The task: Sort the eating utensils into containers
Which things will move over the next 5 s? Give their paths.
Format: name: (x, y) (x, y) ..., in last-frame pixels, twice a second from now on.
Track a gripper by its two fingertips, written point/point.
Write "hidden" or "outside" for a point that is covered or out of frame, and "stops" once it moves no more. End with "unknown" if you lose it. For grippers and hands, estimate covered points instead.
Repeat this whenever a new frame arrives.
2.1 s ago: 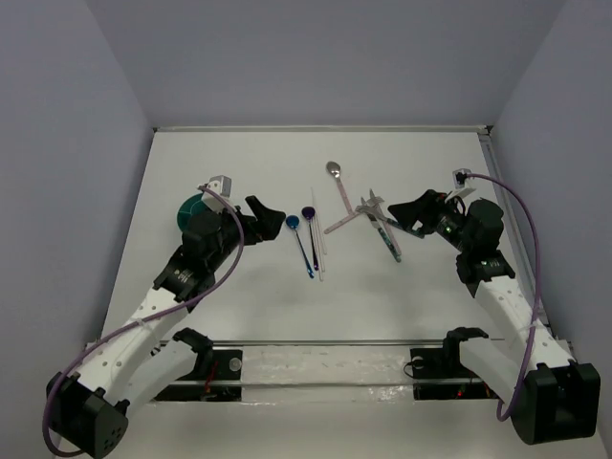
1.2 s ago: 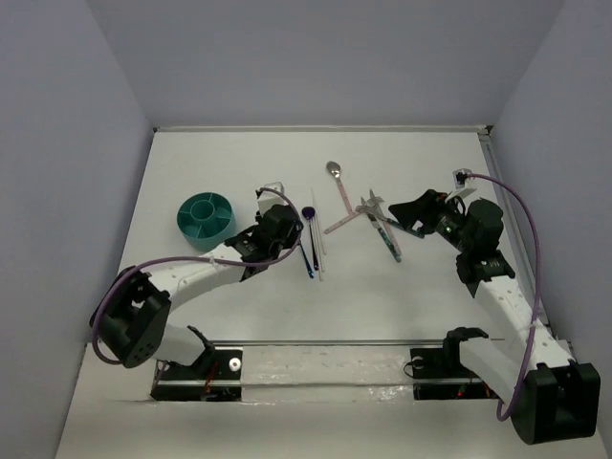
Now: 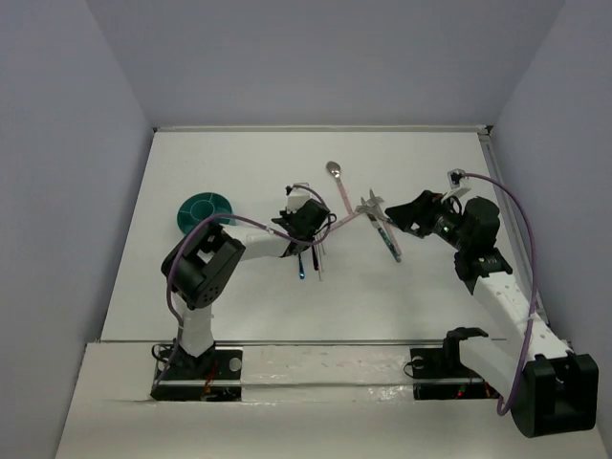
blue metallic spoon: (296, 247) (245, 194) hidden (204, 170) (205, 169) (208, 175) (208, 184) (210, 192) stops
robot's left gripper: (296, 230)/(298, 230) (243, 168)/(245, 168) (197, 159)/(198, 158) (196, 159)/(197, 159) (199, 157)/(201, 157) (202, 159)/(204, 159) (201, 176)/(208, 174) (197, 180)/(215, 172) (253, 161)/(276, 154) (296, 226)/(310, 223) (299, 235)/(309, 233)

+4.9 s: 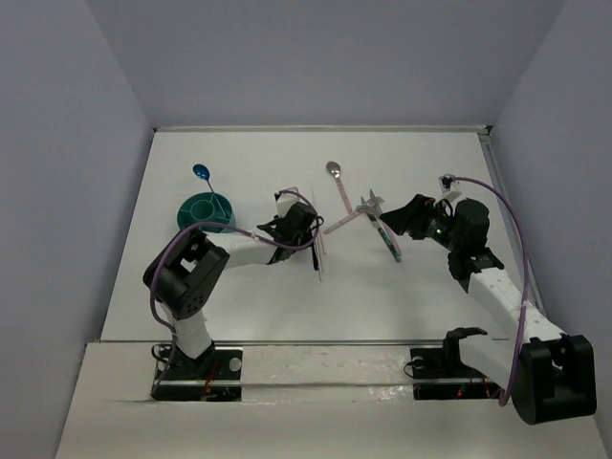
purple metallic spoon: (311, 238) (311, 238) (309, 237) (308, 237) (300, 232) hidden (195, 155) (201, 166) (204, 175) (208, 185) (210, 191)
robot's left gripper: (298, 238)/(308, 236) (304, 229)/(313, 227) (307, 222)/(310, 221) (305, 222)/(308, 221) (298, 215)/(299, 215) (220, 144)/(222, 143) (190, 144)/(192, 144) (194, 152)/(196, 152) (199, 163)/(200, 162) (203, 172)/(206, 171) (205, 180)/(210, 178)

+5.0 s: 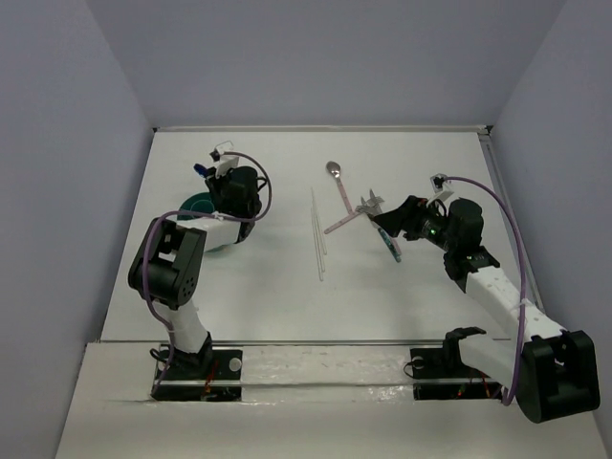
pink-handled spoon: (340, 188) (340, 188) (340, 188) (340, 188) (340, 188) (337, 184) (323, 173) (302, 194) (308, 209) (307, 209) (304, 206)
robot's left gripper: (205, 180)/(210, 178) (205, 168)/(218, 162) (208, 165)/(232, 158) (220, 214)/(244, 212) (222, 212)/(245, 213) (223, 212)/(246, 212) (242, 208)/(260, 207) (276, 206)/(287, 203) (296, 211)/(305, 209) (305, 206)/(311, 204) (310, 205)/(313, 204)
robot's right gripper: (373, 218)/(388, 217) (374, 217)/(390, 217) (371, 218)/(387, 220) (353, 206)/(368, 206) (340, 197)/(354, 195) (343, 198)/(343, 198) (329, 172)/(329, 172) (310, 217)/(310, 217) (313, 223)/(313, 223) stops

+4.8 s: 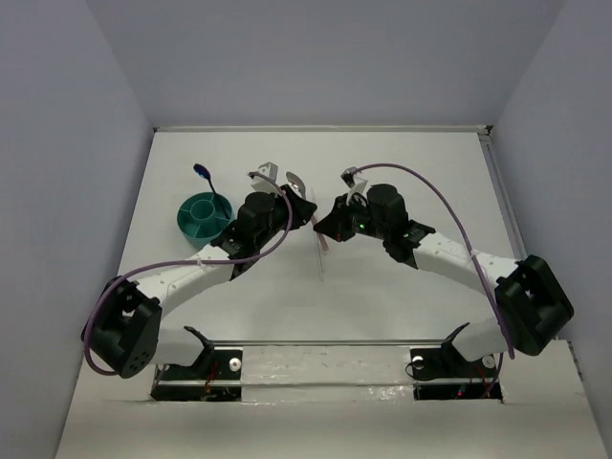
pink-handled spoon: (308, 210) (299, 199) (236, 170) hidden hidden hidden (203, 188) stops
robot's left gripper: (309, 206)/(314, 204) (310, 200)/(312, 200) (231, 154)/(233, 153) (196, 167)/(198, 166) (199, 172)/(201, 171) (207, 179)/(210, 178) (203, 185)/(215, 179) (204, 174)/(229, 162) (216, 179)/(250, 174) (230, 208)/(262, 212) (252, 220)/(282, 235)
robot's right gripper: (314, 227)/(314, 227) (312, 227)/(318, 224) (314, 223)/(330, 214) (319, 222)/(336, 214) (319, 221)/(336, 214) (319, 221)/(336, 214) (319, 223)/(335, 215) (323, 220)/(338, 214) (330, 224)/(356, 222) (350, 212)/(372, 214) (396, 215)/(417, 216)

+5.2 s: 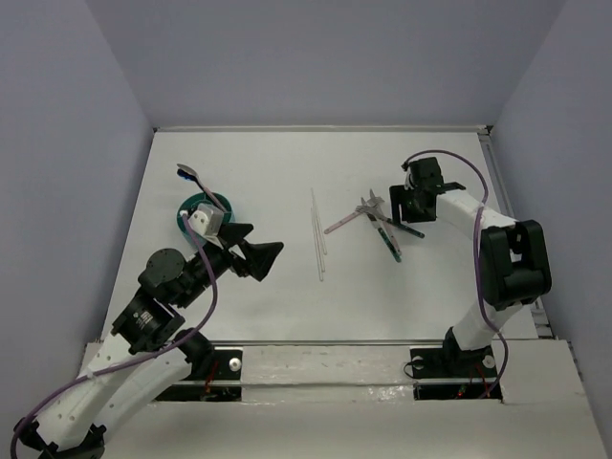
green-handled fork: (390, 222) (390, 220) (390, 216) (380, 210) (356, 198) (308, 191) (273, 215) (266, 217) (265, 219) (257, 217) (228, 208)
robot's left gripper: (254, 225)/(283, 242) (254, 226)/(283, 245) (253, 226)/(282, 245) (252, 225)/(282, 243) (250, 222)/(280, 232) (251, 216)/(275, 219) (262, 215)/(278, 216) (263, 216)/(274, 216) (269, 216)/(271, 216) (260, 214)/(262, 213) (224, 203)/(226, 202)
robot's right gripper: (395, 222)/(416, 220) (395, 225)/(416, 219) (392, 221)/(397, 219) (394, 215)/(396, 214) (377, 202)/(379, 201) (310, 204)/(311, 203) (276, 230)/(277, 228) (269, 233)/(270, 232) (268, 236)/(269, 234) (273, 239)/(279, 233) (292, 251)/(300, 241)

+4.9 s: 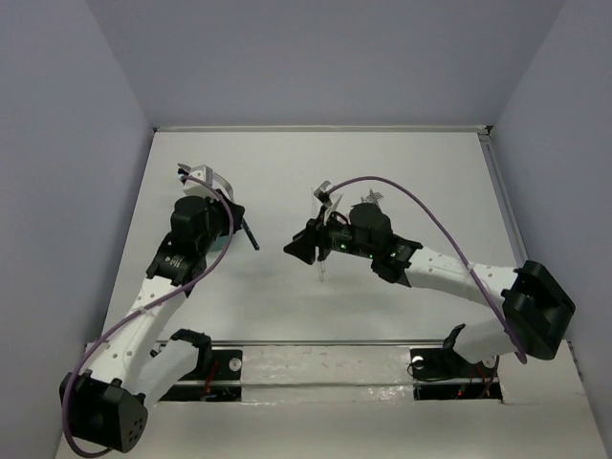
green-handled fork: (237, 210) (188, 199) hidden hidden hidden hidden (190, 198) stops
robot's left gripper: (239, 207)/(241, 207) (188, 188)/(191, 187) (179, 180)/(181, 179) (185, 181)/(187, 180) (183, 189)/(207, 179) (165, 173)/(200, 155) (210, 196)/(242, 191) (226, 200)/(257, 203) (250, 213)/(280, 224) stops
robot's right gripper: (283, 249)/(291, 240) (308, 251)/(317, 241) (313, 251)/(322, 241) (311, 255)/(319, 245) (316, 249)/(325, 240) (352, 224)/(363, 221) (376, 226)/(388, 226) (356, 217)/(372, 218) (341, 216)/(364, 220) (343, 212)/(357, 215) (349, 216)/(356, 218)

